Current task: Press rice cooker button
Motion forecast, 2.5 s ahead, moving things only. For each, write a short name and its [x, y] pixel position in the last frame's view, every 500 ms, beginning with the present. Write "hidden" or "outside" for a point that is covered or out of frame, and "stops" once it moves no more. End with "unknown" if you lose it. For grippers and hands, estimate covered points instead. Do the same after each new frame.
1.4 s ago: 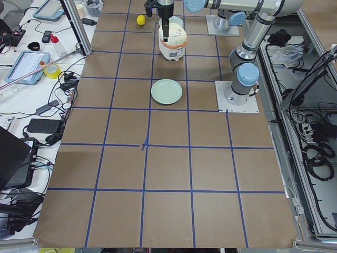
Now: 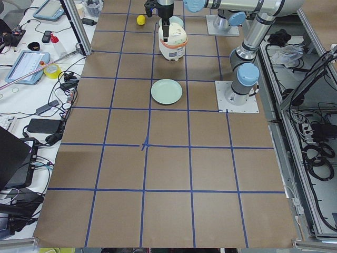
white rice cooker lid: [174, 33] [176, 29] [178, 26] stops

